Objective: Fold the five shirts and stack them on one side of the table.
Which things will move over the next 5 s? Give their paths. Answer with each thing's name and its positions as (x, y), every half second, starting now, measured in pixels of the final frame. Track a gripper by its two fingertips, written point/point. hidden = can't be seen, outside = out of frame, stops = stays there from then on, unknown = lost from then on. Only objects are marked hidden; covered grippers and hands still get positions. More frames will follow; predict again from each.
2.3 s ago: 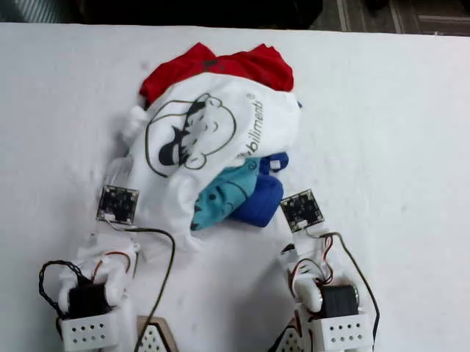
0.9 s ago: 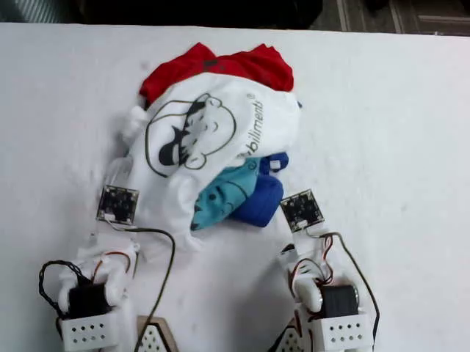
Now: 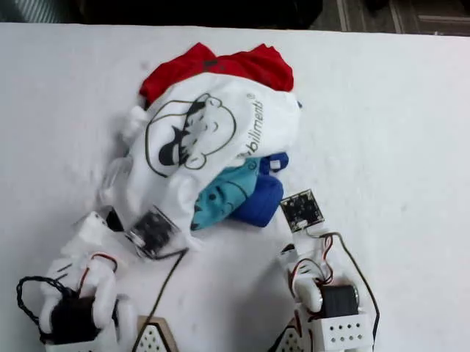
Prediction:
white printed shirt: (200, 149) (200, 149) (200, 149) (200, 149) (149, 133) (98, 118) (48, 103) (47, 130) (46, 157) (46, 179) (47, 177)
teal shirt: (219, 180) (219, 180) (219, 180) (219, 180) (182, 172) (145, 165) (109, 158) (82, 183) (55, 208) (33, 229) (34, 228)
left gripper: (126, 213)/(121, 207) (152, 194)/(146, 182) (178, 175)/(171, 157) (204, 155)/(195, 132) (142, 126)/(135, 108) (80, 96)/(75, 84) (18, 66)/(15, 60) (72, 93)/(65, 80) (126, 119)/(115, 99) (169, 141)/(155, 115) outside

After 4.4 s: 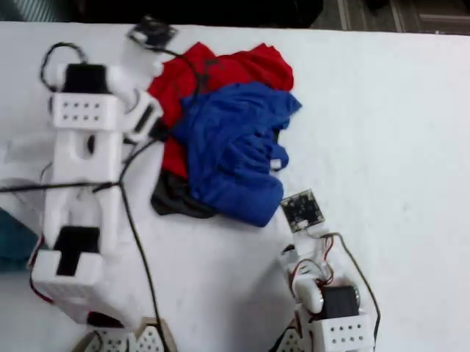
blue shirt: (235, 150) (235, 150) (235, 150) (235, 150) (235, 150) (235, 150) (235, 150) (235, 150) (235, 150) (214, 132) (115, 105)
left gripper: (169, 141)/(155, 115) outside outside outside (73, 163)/(48, 139) (48, 167)/(43, 161) outside (149, 141)/(132, 116) (199, 138)/(191, 120) (183, 114)/(179, 107) (141, 82)/(137, 76)

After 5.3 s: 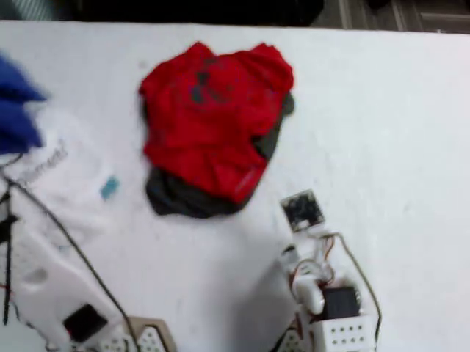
blue shirt: (11, 106) (12, 142) (10, 135) (8, 129) (6, 122) (6, 122) (6, 122) (6, 122) hidden hidden hidden
red shirt: (215, 119) (215, 119) (216, 117) (216, 115) (217, 114) (222, 84) (217, 106) (217, 106) (180, 80) (101, 108) (45, 145)
dark olive shirt: (211, 154) (211, 154) (211, 154) (211, 154) (211, 154) (208, 139) stops
left gripper: outside outside outside outside (219, 159)/(214, 152) (181, 100)/(176, 94) (203, 163)/(193, 137) (210, 158)/(204, 144) (103, 81)/(99, 71) outside outside

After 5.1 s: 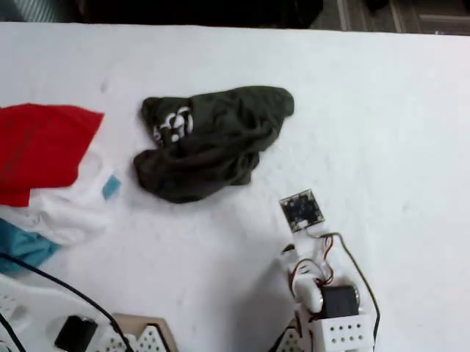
red shirt: (40, 149) (40, 161) (40, 161) (39, 174) (37, 187) stops
dark olive shirt: (211, 140) (211, 140) (211, 140) (211, 140) (211, 140) (211, 140) (211, 140) (216, 144) (221, 148) (241, 155) (261, 161)
left gripper: outside outside outside outside (101, 211)/(76, 189) (29, 221)/(6, 203) (21, 233)/(2, 216) (19, 234)/(2, 216) stops
right gripper: (287, 226)/(294, 222) (287, 226)/(294, 222) (287, 226)/(294, 222) (290, 223)/(296, 219) (292, 220)/(299, 216) (257, 161)/(267, 141) (158, 189)/(159, 161) (203, 181)/(204, 162) (248, 173)/(249, 162) (316, 171)/(317, 164) (353, 177)/(354, 165)

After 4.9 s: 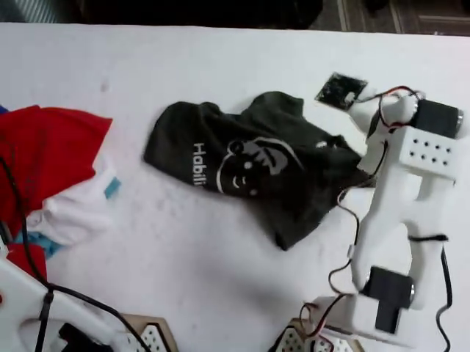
dark olive shirt: (261, 161) (261, 161) (261, 161) (261, 161) (264, 158) (269, 155) (282, 146) (303, 128) (296, 121) (256, 130) (218, 166)
left gripper: (16, 235)/(1, 218) (16, 235)/(1, 218) (16, 235)/(1, 218) (16, 235)/(1, 218) (37, 222)/(21, 204) (64, 206)/(44, 186) (81, 191)/(62, 172) (76, 181)/(60, 164) (72, 178)/(55, 161) (85, 178)/(67, 160) (90, 184)/(72, 165)
right gripper: (367, 175)/(369, 166) (295, 187)/(295, 163) (274, 203)/(268, 173) (269, 199)/(264, 179) (313, 190)/(311, 176) (367, 181)/(369, 172) (405, 138)/(410, 132) (404, 50)/(415, 46) (353, 6)/(366, 2) (252, 11)/(262, 6) (194, 48)/(201, 42)

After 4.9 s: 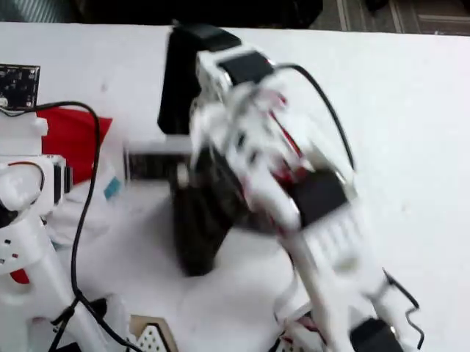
dark olive shirt: (213, 161) (239, 187) (241, 187) (243, 187) (245, 186) (247, 185) (251, 181) (264, 148) (263, 115) (255, 128) (249, 162)
left gripper: (77, 180)/(59, 162) (141, 199)/(123, 176) (185, 221)/(174, 197) (210, 234)/(203, 212) (207, 235)/(201, 219) (204, 236)/(199, 225) (193, 211)/(190, 205) (141, 123)/(136, 116) (83, 46)/(76, 41) (40, 35)/(31, 31) (13, 54)/(5, 51)
right gripper: (172, 29)/(179, 24) (285, 121)/(290, 115) (295, 122)/(300, 116) (303, 122)/(308, 116) (306, 122)/(311, 116) (310, 121)/(315, 115) (322, 120)/(327, 114) (381, 65)/(389, 61) (435, 14)/(445, 11) outside outside

